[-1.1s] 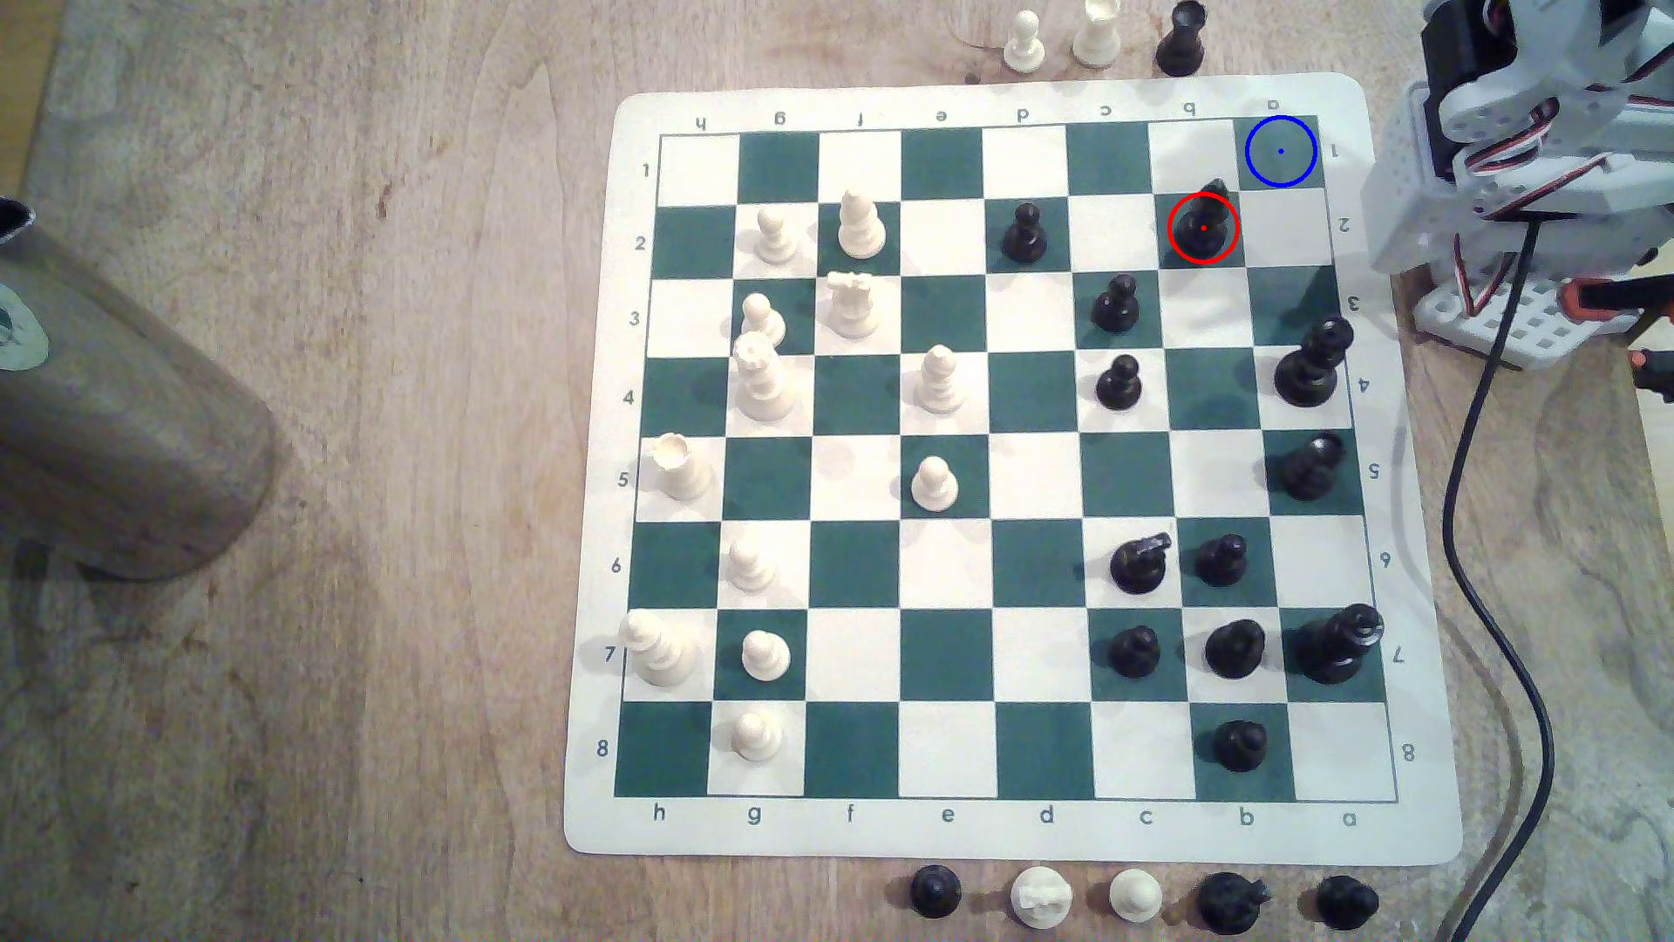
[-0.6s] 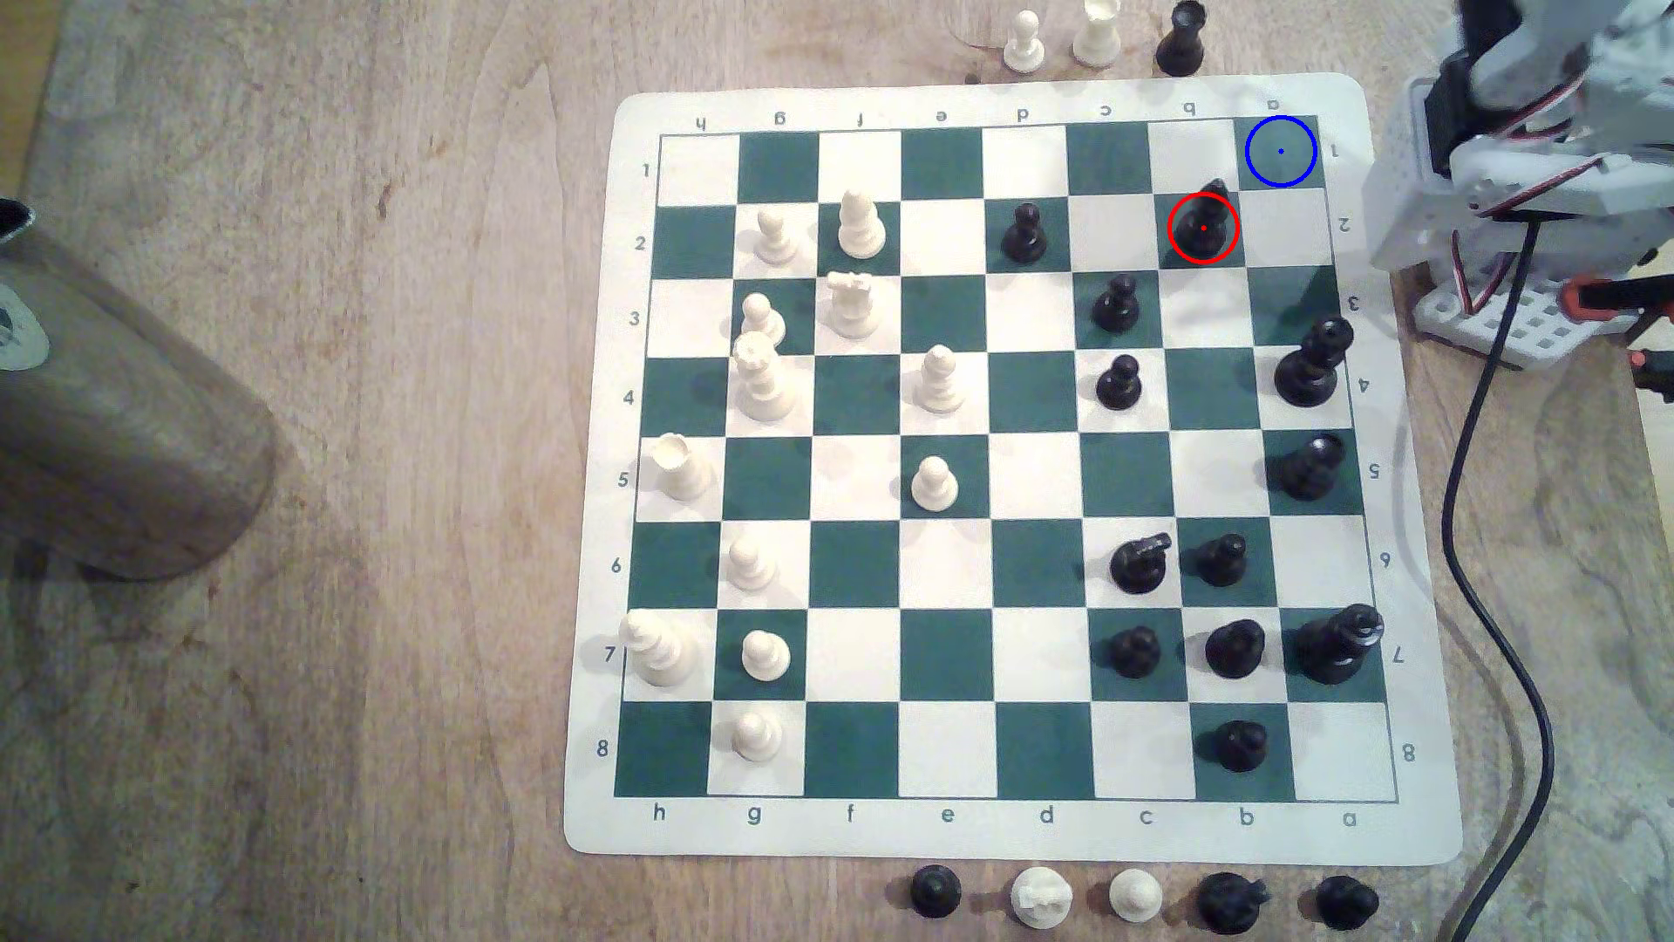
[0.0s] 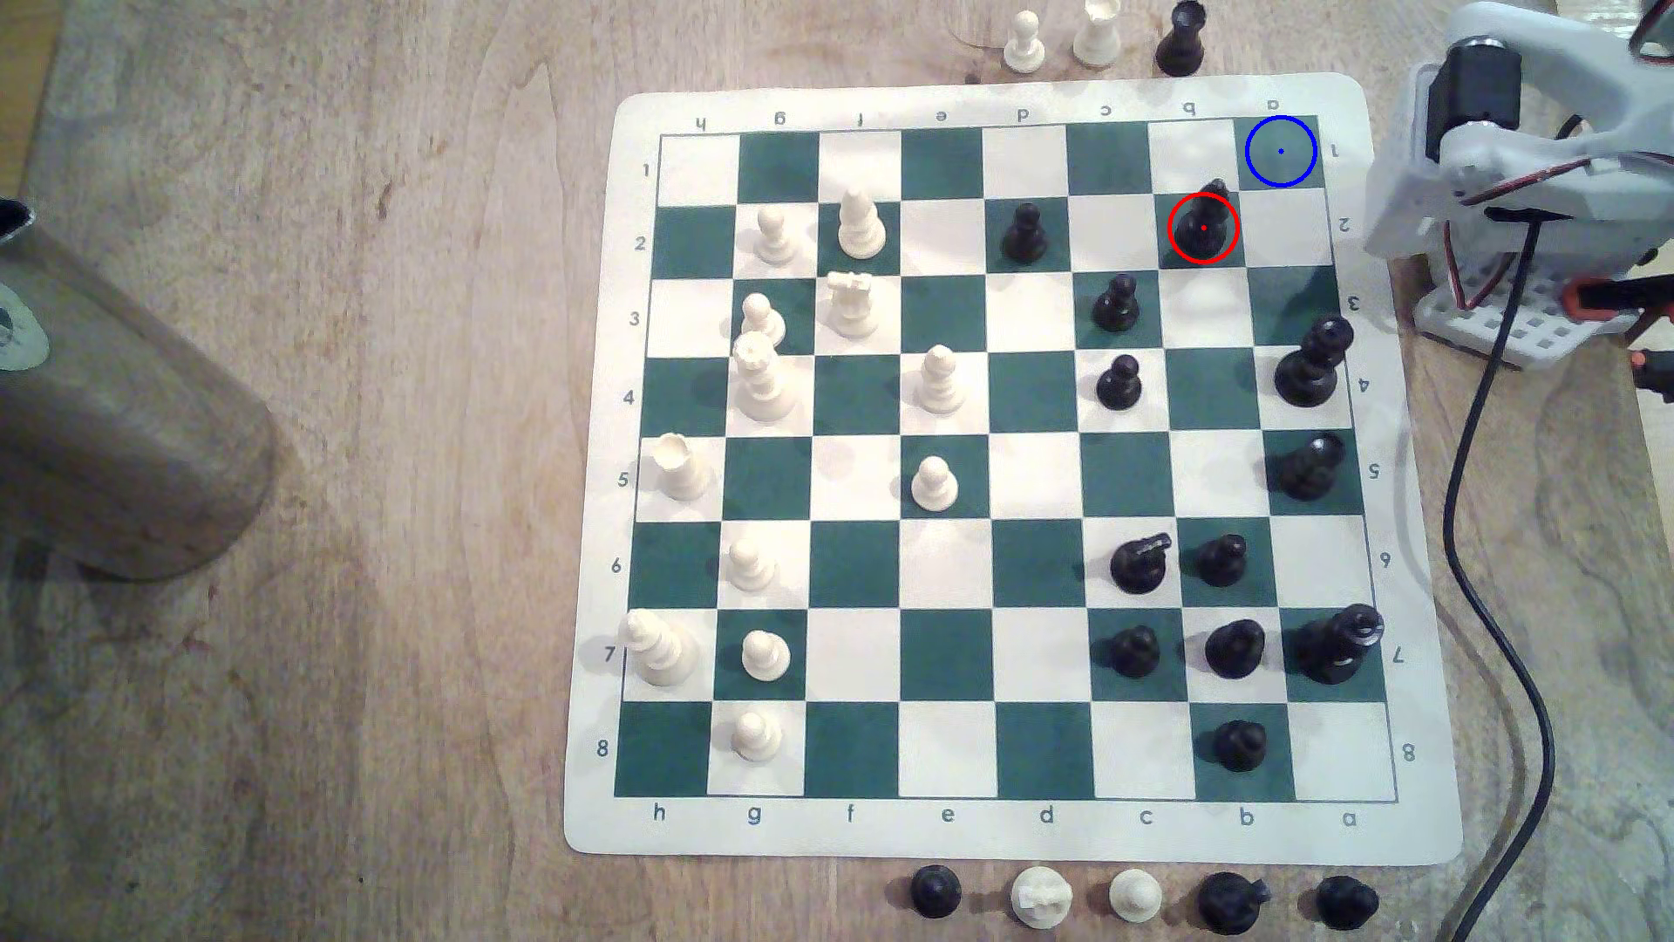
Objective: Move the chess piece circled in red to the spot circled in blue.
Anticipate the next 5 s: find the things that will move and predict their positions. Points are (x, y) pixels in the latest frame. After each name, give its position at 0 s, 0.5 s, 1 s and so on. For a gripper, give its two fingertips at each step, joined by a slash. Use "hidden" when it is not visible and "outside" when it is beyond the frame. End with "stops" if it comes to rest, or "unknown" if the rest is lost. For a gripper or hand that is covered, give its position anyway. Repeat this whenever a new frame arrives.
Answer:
black chess bishop: (1201, 222) (1201, 222) (1201, 222) (1201, 222) (1201, 222) (1201, 216) (1205, 184) (1209, 153) (1243, 119) (1286, 144) (1282, 147)
gripper: outside (1166, 44)/(1167, 22) (1225, 106)/(1238, 77) (1239, 180)/(1257, 135) (1210, 217)/(1227, 174) (1197, 232)/(1212, 191) (1189, 233)/(1202, 201) (1190, 229)/(1197, 211) (1227, 116)/(1238, 99) (1284, 153)/(1295, 137) (1268, 144)/(1280, 128)

